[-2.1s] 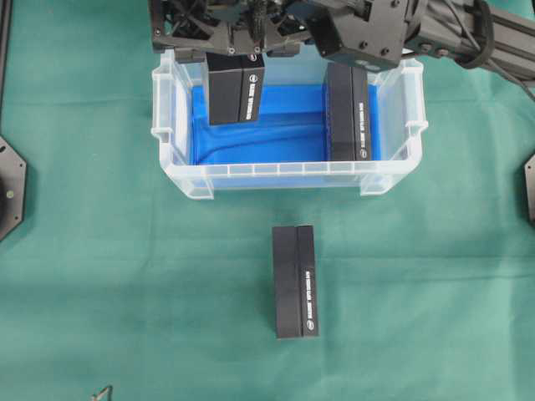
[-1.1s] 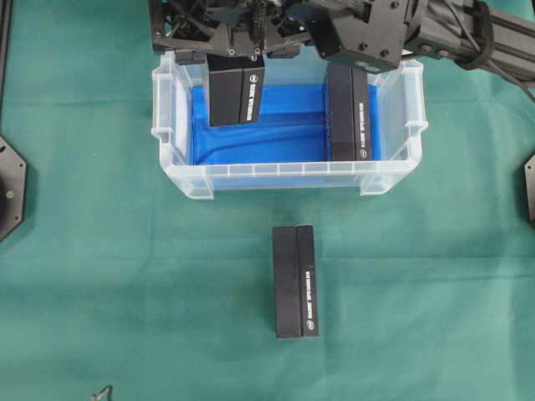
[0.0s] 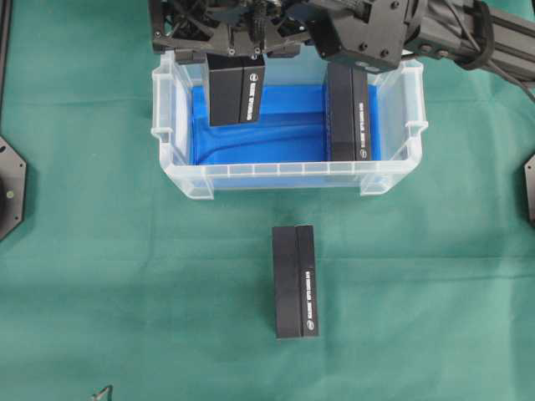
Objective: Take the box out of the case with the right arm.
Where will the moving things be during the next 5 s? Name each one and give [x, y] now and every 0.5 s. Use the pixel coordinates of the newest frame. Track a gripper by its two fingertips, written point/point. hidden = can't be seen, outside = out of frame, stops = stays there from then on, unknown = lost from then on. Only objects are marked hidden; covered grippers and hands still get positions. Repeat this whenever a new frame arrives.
black rectangular box: [226, 47] [223, 71] [220, 145] [220, 209] [221, 251] [221, 271] [220, 284] [221, 289] [222, 292] stops
robot's right gripper: [197, 40]/[251, 43] [190, 61]/[245, 63] [187, 140]/[244, 139] [193, 239]/[251, 235] [195, 251]/[254, 247] [194, 267]/[249, 263] [202, 286]/[250, 282] [196, 282]/[240, 281] [200, 283]/[245, 282] [191, 278]/[248, 278] [200, 258]/[263, 258]

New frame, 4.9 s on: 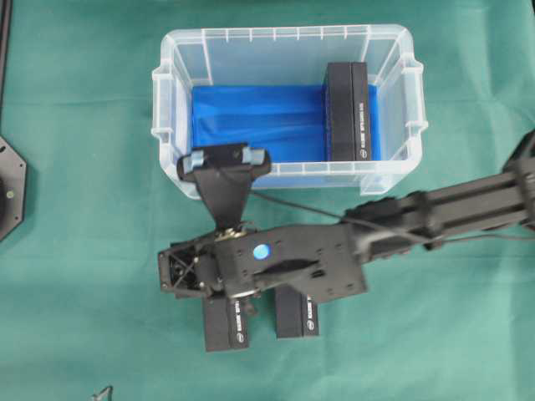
robot's left gripper: outside outside outside outside outside outside outside [0, 144]/outside [0, 144]/outside [4, 145]/[4, 152] [6, 145]/[6, 152]
robot's right gripper: [201, 262]/[262, 262] [201, 244]/[267, 242] [255, 247]/[323, 243] [379, 240]/[448, 238] [476, 226]/outside [475, 217]/outside [474, 127]/outside [467, 89]/[531, 89] [467, 90]/[531, 89] [416, 93]/[478, 93] [343, 90]/[405, 88]

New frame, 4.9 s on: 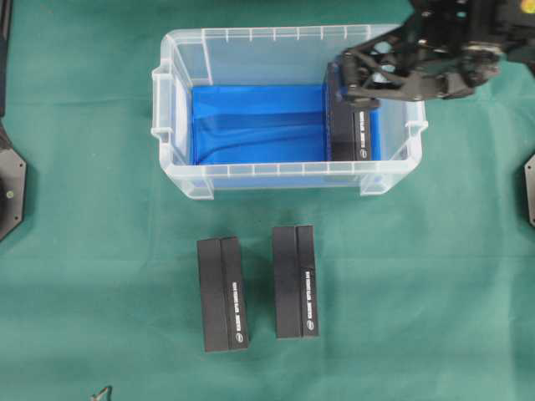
robot's right gripper: [356, 91]/[417, 89] [330, 90]/[391, 88] [330, 91]/[391, 88] [330, 91]/[391, 88] [330, 91]/[392, 88] [329, 91]/[391, 88] [329, 91]/[392, 88] [323, 94]/[387, 91] [324, 101]/[386, 98] [319, 113]/[376, 111] [316, 121]/[372, 120]

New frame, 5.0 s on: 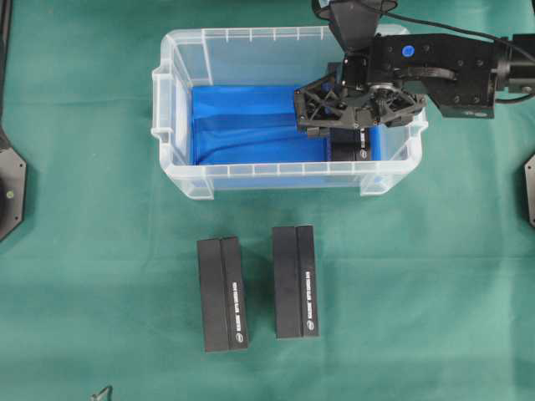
black rectangular box: [347, 114] [347, 114] [352, 109] [357, 104] [367, 95] [381, 79] [384, 75] [385, 74] [385, 74] [385, 83] [386, 139]
robot's right gripper: [316, 121]/[372, 120] [326, 118]/[365, 120] [326, 118]/[365, 120] [333, 108]/[374, 109] [343, 81]/[391, 83] [359, 57]/[414, 60] [361, 55]/[415, 57] [361, 55]/[416, 57] [361, 55]/[416, 57] [361, 57]/[416, 59] [359, 124]/[415, 125]

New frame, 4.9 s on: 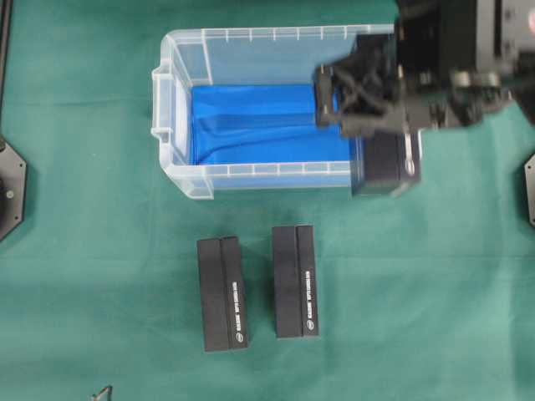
black rectangular box: [385, 117] [395, 238] [398, 261] [395, 272] [381, 276] [373, 278] [371, 281] [369, 284] stops
robot's right gripper: [359, 105]/[414, 106] [372, 229]/[429, 229] [377, 263]/[434, 263] [369, 267]/[426, 267] [358, 274]/[408, 273] [351, 273]/[393, 275] [354, 275]/[395, 277] [343, 276]/[401, 278] [342, 274]/[401, 277] [368, 250]/[436, 255] [377, 244]/[446, 248]

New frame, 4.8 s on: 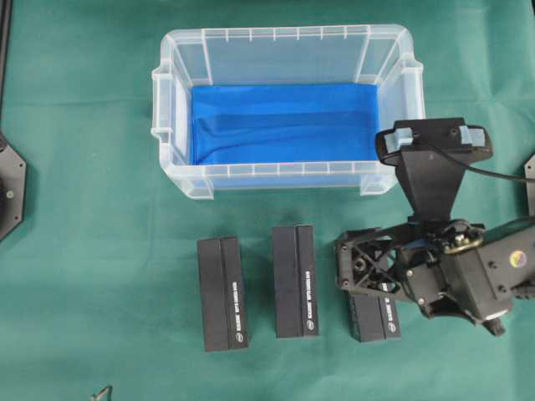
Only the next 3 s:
robot's right gripper: [367, 249]/[435, 252] [412, 238]/[481, 241] [485, 225]/outside [490, 198]/outside [486, 113]/outside [477, 98]/outside [477, 98]/outside

